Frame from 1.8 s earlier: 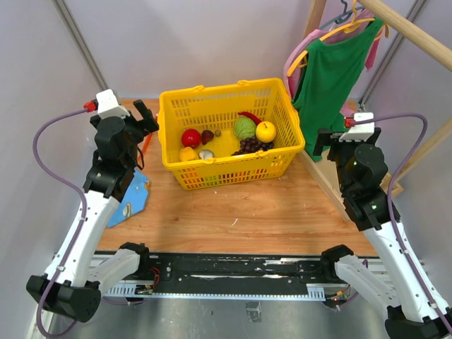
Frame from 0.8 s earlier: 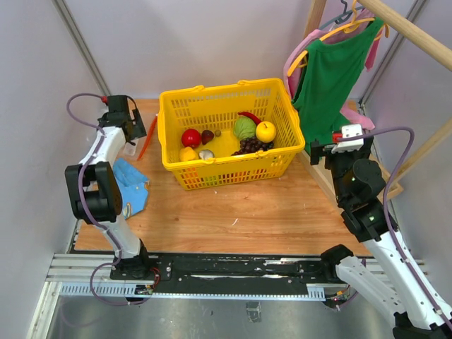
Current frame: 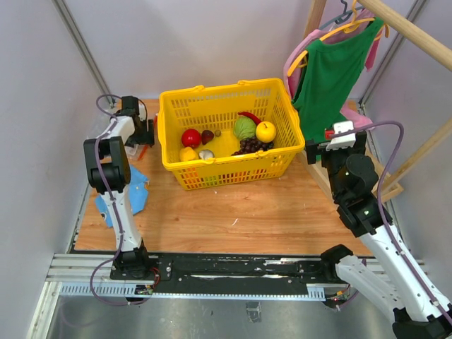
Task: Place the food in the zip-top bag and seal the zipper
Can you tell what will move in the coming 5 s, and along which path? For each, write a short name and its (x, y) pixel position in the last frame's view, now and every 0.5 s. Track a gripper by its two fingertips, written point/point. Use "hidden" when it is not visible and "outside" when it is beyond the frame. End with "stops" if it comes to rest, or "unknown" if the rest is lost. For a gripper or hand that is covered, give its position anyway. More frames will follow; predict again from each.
clear zip-top bag with orange zipper: (129, 136) (130, 135) (131, 132) (123, 110) (145, 91) (187, 86) (252, 103) (273, 111) (283, 119) (285, 125) (291, 130)
robot's left gripper: (134, 147)/(151, 146) (141, 145)/(146, 144) (144, 143)/(144, 143) (136, 114)/(136, 114) (142, 94)/(142, 94) (191, 98)/(191, 98) (246, 125)/(246, 125) (267, 139)/(267, 139) (273, 144)/(273, 144) (275, 149)/(278, 151) (259, 155)/(277, 169)
robot's right gripper: (313, 138)/(346, 133) (312, 138)/(345, 132) (312, 138)/(345, 132) (308, 140)/(340, 133) (293, 142)/(323, 131) (281, 143)/(308, 131) (278, 137)/(304, 126) (278, 123)/(303, 116) (281, 118)/(302, 116) (288, 119)/(289, 119) (299, 130)/(299, 130)

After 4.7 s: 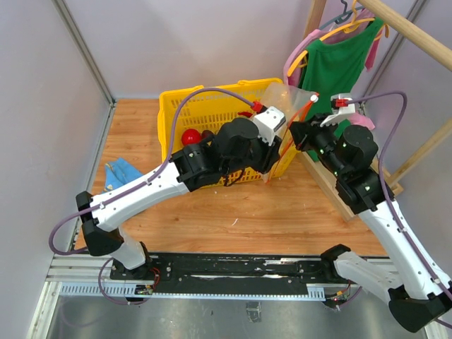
clear zip-top bag with orange zipper: (286, 127) (291, 134) (293, 142) (294, 151) (292, 150) (290, 148) (279, 152) (269, 166) (260, 189) (250, 197) (241, 195)
robot's left gripper: (271, 149)/(280, 157) (250, 159)/(269, 172) (239, 169)/(258, 178) (243, 176)/(258, 193) (236, 176)/(250, 195) (214, 175)/(235, 185) (208, 167)/(229, 175) (207, 162)/(229, 169) (203, 159)/(225, 165) (198, 162)/(221, 164) (215, 169)/(235, 169)
robot's right gripper: (289, 122)/(289, 122) (310, 134)/(311, 134) (323, 160)/(324, 159) (325, 159)/(326, 159) (325, 151)/(326, 151) (307, 156)/(308, 156) (290, 168)/(290, 167) (275, 182)/(275, 182) (269, 185)/(269, 185) (254, 187)/(255, 187) (253, 176)/(253, 175)

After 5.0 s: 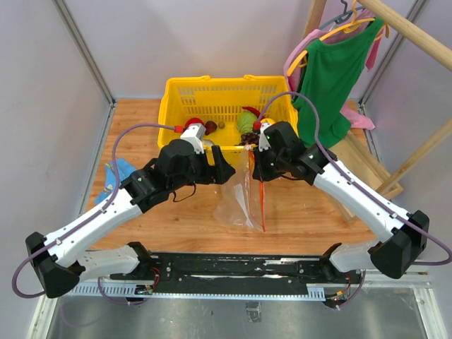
clear zip-top bag with orange zipper: (242, 195) (230, 194) (223, 192) (220, 188) (210, 189) (194, 195) (204, 192) stops
robot's left gripper: (213, 168)/(234, 169) (215, 172)/(236, 173) (215, 177)/(236, 182) (204, 181)/(208, 182) (192, 183)/(192, 183) (194, 189)/(194, 189) (202, 187)/(202, 187) stops
robot's right gripper: (253, 177)/(253, 177) (242, 174)/(242, 174) (238, 173)/(239, 173) (241, 175)/(241, 175) (237, 178)/(240, 177) (229, 158)/(244, 148) (248, 133)/(269, 122) (254, 133)/(275, 121) (256, 135)/(276, 125) (255, 136)/(272, 127) (256, 130)/(272, 121)

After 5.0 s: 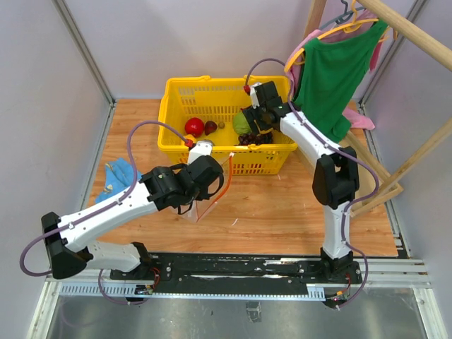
clear zip-top bag with orange zipper: (206, 191) (211, 189) (215, 184) (214, 187) (213, 188) (213, 190) (213, 192) (209, 191) (206, 189) stops
yellow apple: (263, 124) hidden hidden (230, 153) (225, 171) (227, 177) (212, 196) (207, 199) (203, 200) stops
robot's left gripper: (202, 187)/(202, 187) (207, 186)/(207, 186) (210, 181)/(210, 181) (212, 178)/(212, 178) (212, 177)/(212, 177) (211, 177)/(211, 177) (209, 179)/(209, 179) (202, 178)/(202, 178) (198, 180)/(198, 180) stops
robot's right gripper: (256, 130)/(272, 121) (249, 123)/(266, 113) (240, 128)/(258, 116) (223, 165)/(237, 149) (218, 184)/(229, 168) (219, 186)/(233, 172) (217, 181)/(234, 162) (223, 168)/(243, 150) (245, 134)/(268, 122) (251, 134)/(272, 126) (257, 158)/(275, 149)

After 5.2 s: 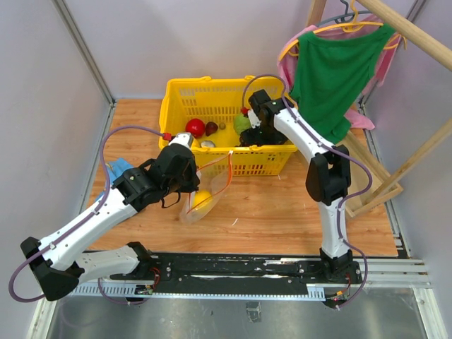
orange-yellow bell pepper: hidden hidden hidden (271, 135) (266, 125) (257, 128) (244, 138) (227, 137) (223, 142) (222, 168) (221, 182)
green tank top on hanger: (333, 81) (333, 83) (333, 83) (332, 86) (331, 89) stops
robot's right gripper: (258, 160)/(277, 150) (261, 174)/(278, 162) (264, 170)/(278, 160) (262, 143)/(279, 132) (253, 125)/(271, 113) (240, 129)/(257, 117) (226, 142)/(241, 131) (215, 142)/(229, 131) (215, 151)/(227, 134) (211, 180)/(222, 163) (208, 184)/(223, 168)

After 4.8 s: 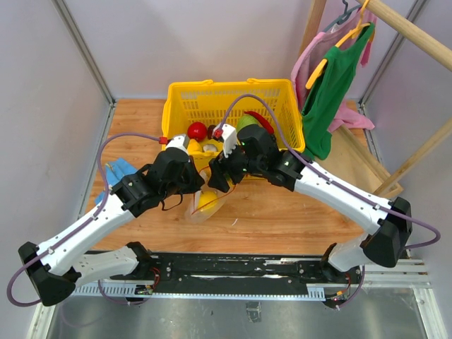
clear zip-top bag with orange zipper: (209, 194) (211, 196) (213, 198) (217, 200) (230, 200) (242, 206) stops
yellow apple: (208, 201) (206, 211) (207, 219) (207, 222) (222, 222) (239, 226) stops
orange-yellow bell pepper: (223, 178) (219, 189) (216, 198) (218, 202) (235, 201) (254, 208) stops
robot's left gripper: (203, 180)/(203, 180) (205, 181)/(205, 181) (206, 184)/(206, 184) (209, 188)/(209, 188) (220, 187)/(220, 187) (219, 176)/(228, 179) (201, 138)/(222, 141) (195, 131)/(218, 130) (203, 151)/(221, 151) (206, 163)/(224, 164) (209, 162)/(222, 163)
robot's right gripper: (209, 184)/(221, 169) (208, 181)/(226, 165) (226, 177)/(246, 166) (239, 175)/(242, 174) (259, 175)/(260, 175) (270, 181)/(270, 181) (265, 176)/(266, 176) stops

